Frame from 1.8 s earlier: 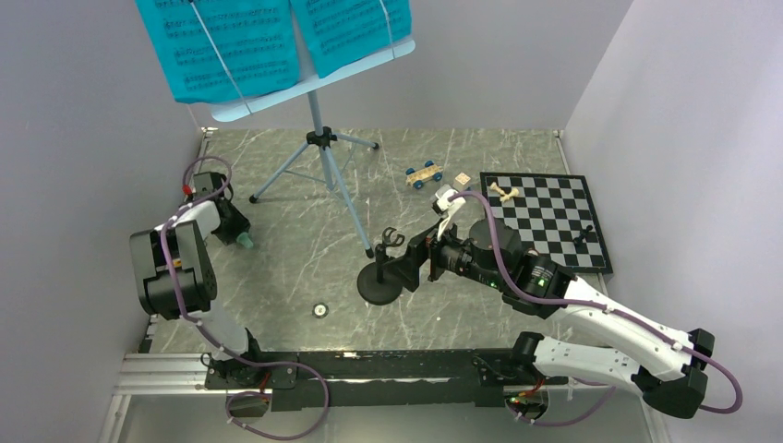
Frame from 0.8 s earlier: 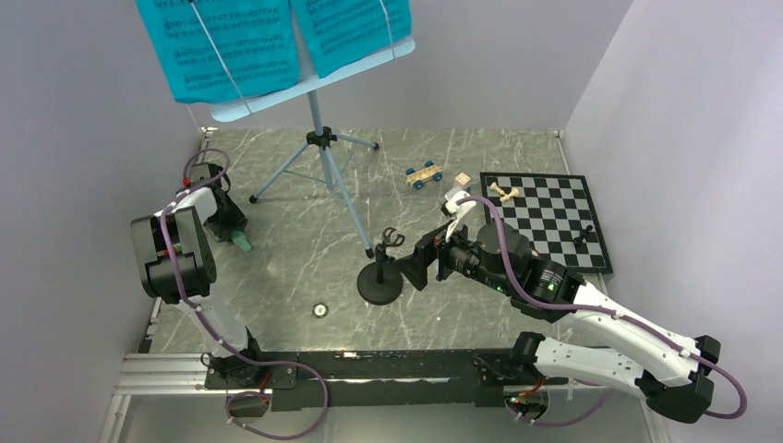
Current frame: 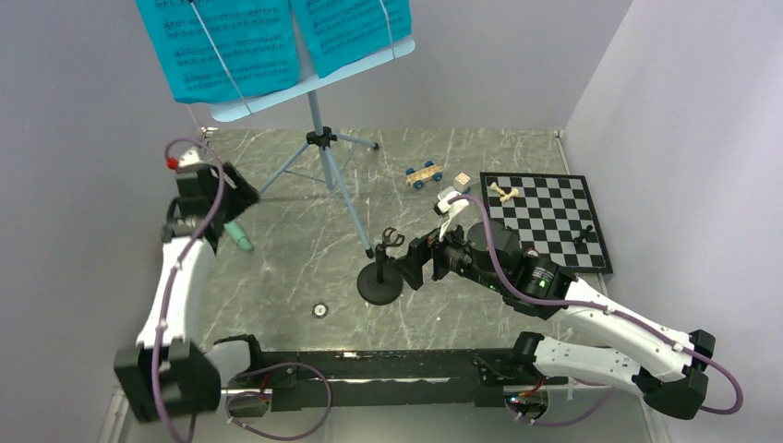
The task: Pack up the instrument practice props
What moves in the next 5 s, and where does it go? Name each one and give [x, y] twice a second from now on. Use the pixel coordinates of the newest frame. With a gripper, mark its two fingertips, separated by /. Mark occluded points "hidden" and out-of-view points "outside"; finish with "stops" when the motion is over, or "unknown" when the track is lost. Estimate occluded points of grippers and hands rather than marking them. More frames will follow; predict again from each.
black microphone stand: [380, 272] [380, 272] [380, 272] [380, 272] [382, 272] [367, 267] [316, 250] [254, 258] [217, 268] stops
robot's left gripper: [232, 209]/[256, 192] [322, 243]/[350, 253] [358, 263]/[379, 284] [371, 269]/[384, 284] [386, 261]/[391, 267] [376, 261]/[378, 263] [309, 233]/[312, 234] [243, 240]/[246, 239] [199, 257]/[202, 255] [194, 249]/[197, 247] [194, 262]/[212, 249]
robot's right gripper: [392, 261]/[421, 238] [393, 257]/[424, 239] [398, 262]/[430, 247] [410, 260]/[443, 246] [416, 260]/[450, 247] [417, 260]/[451, 246] [414, 260]/[448, 246] stops

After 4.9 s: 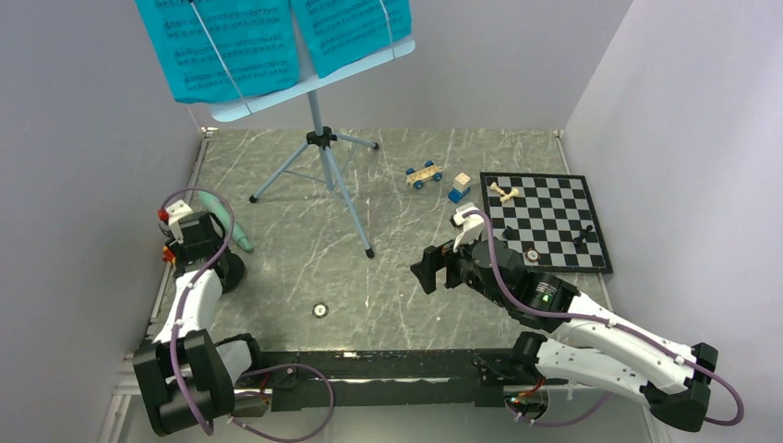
light blue tripod music stand: [312, 98] [312, 98] [312, 98] [312, 98] [312, 98] [312, 98] [313, 99] [314, 99] [319, 104] [326, 116] [334, 131]
blue sheet music page: [354, 32] [354, 32] [354, 32] [354, 32] [354, 32] [354, 32] [355, 33] [356, 33] [362, 37] [371, 47] [384, 59]
blue sheet music page: [224, 48] [224, 48] [224, 48] [224, 48] [224, 48] [225, 48] [226, 48] [227, 49] [228, 51] [227, 59] [230, 68]
robot's left gripper: [193, 260]/[210, 249] [188, 267]/[217, 246] [176, 241]/[209, 216] [251, 217]/[279, 206] [298, 219]/[329, 208] [332, 210]/[355, 207] [347, 209]/[361, 207] [359, 215]/[363, 215] [361, 225]/[364, 224] [364, 244]/[367, 244] [372, 268]/[374, 269]
robot's right gripper: [413, 265]/[445, 248] [412, 266]/[444, 249] [412, 270]/[443, 252] [412, 269]/[444, 251] [415, 264]/[448, 248] [414, 268]/[447, 254] [416, 266]/[450, 252] [417, 266]/[451, 252] [418, 265]/[452, 252] [420, 265]/[454, 252] [431, 266]/[466, 253]

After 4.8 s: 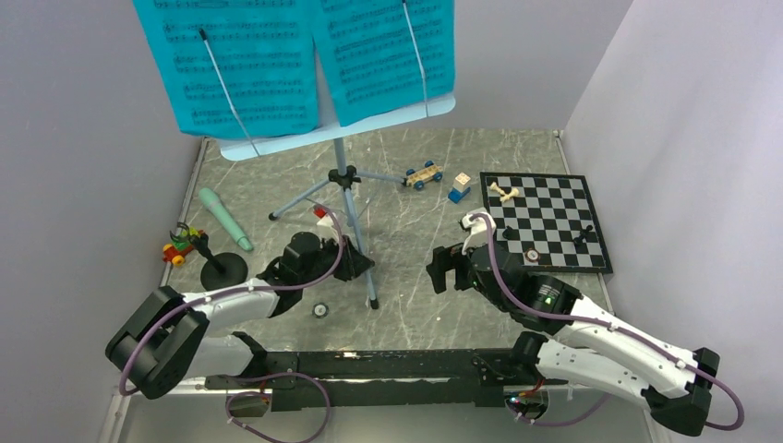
robot's left gripper: [371, 262]/[373, 263] [366, 277]/[368, 278] [358, 281]/[368, 286] [344, 252]/[359, 260] [330, 228]/[345, 241] [334, 209]/[348, 227] [370, 166]/[390, 201] [385, 111]/[414, 144] [405, 83]/[438, 111] [414, 76]/[442, 95] [425, 66]/[435, 73]
robot's right gripper: [429, 265]/[463, 252] [432, 266]/[466, 254] [431, 264]/[466, 253] [476, 174]/[517, 176] [506, 88]/[541, 93] [468, 104]/[486, 95] [450, 103]/[471, 88] [443, 100]/[460, 91] [443, 95]/[459, 87] [448, 93]/[456, 89] [451, 96]/[457, 93]

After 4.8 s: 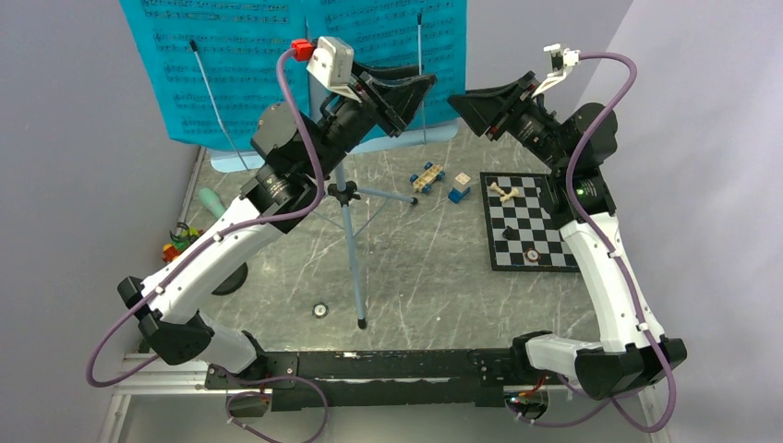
blue sheet music page: [390, 66] [395, 67] [399, 69] [405, 69] [407, 69] [422, 67] [469, 65] [503, 82] [500, 143] [509, 236] [471, 265]
robot's left gripper: [424, 67]/[434, 75] [431, 68]/[434, 70] [431, 70]/[431, 70] [429, 72]/[429, 72] [429, 72]/[429, 72] [428, 72]/[428, 73] [425, 70]/[425, 70] [424, 66]/[428, 68] [409, 72]/[428, 83] [389, 111]/[416, 136] [379, 203]/[398, 227]
robot's right gripper: [451, 96]/[457, 92] [455, 95]/[458, 94] [470, 96]/[472, 95] [457, 99]/[478, 89] [465, 88]/[470, 86] [480, 86]/[480, 86] [529, 99]/[529, 99] [579, 118]/[579, 118] [601, 134]/[601, 134] [572, 186]/[572, 186] [514, 209]/[514, 209]

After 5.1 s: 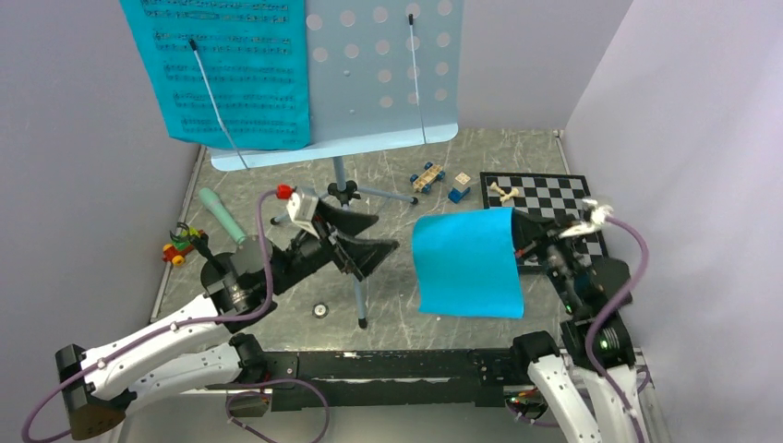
blue sheet music page: [466, 263] [456, 244] [451, 237] [454, 239] [457, 230] stops
robot's left gripper: [378, 216]/[397, 239] [362, 247]/[381, 262] [361, 261]/[380, 271] [364, 266]/[385, 274] [365, 267]/[386, 276] [366, 268]/[386, 276] [362, 269]/[383, 277] [350, 267]/[374, 273] [307, 250]/[333, 261] [259, 245]/[286, 257] [202, 197]/[233, 214]
robot's right gripper: [506, 207]/[506, 207] [488, 229]/[488, 229] [483, 238]/[483, 238] [488, 215]/[488, 215] [488, 249]/[488, 249] [491, 242]/[491, 242] [493, 223]/[505, 244] [472, 206]/[494, 217] [425, 223]/[449, 214] [369, 255]/[391, 227] [313, 198]/[348, 167]

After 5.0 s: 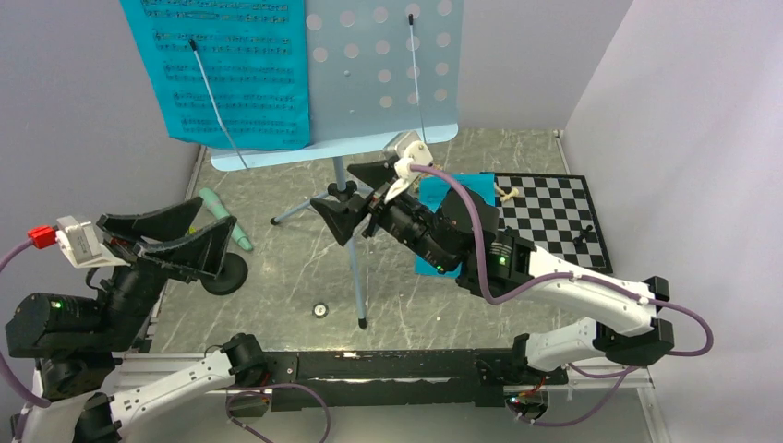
robot's left gripper: [202, 196]/[233, 213] [159, 134]/[196, 141] [169, 112]/[209, 114] [178, 114]/[216, 116] [185, 120]/[222, 122] [192, 120]/[228, 123] [197, 121]/[232, 124] [197, 112]/[227, 113] [190, 107]/[228, 106] [214, 97]/[245, 96] [228, 95]/[248, 94]
robot's right gripper: [312, 197]/[347, 166] [290, 143]/[337, 124] [298, 109]/[340, 100] [276, 126]/[315, 116] [279, 131]/[314, 121] [279, 132]/[305, 125] [288, 128]/[295, 126] [293, 130]/[293, 130] [297, 128]/[297, 128] [303, 131]/[303, 131] [306, 131]/[306, 131]

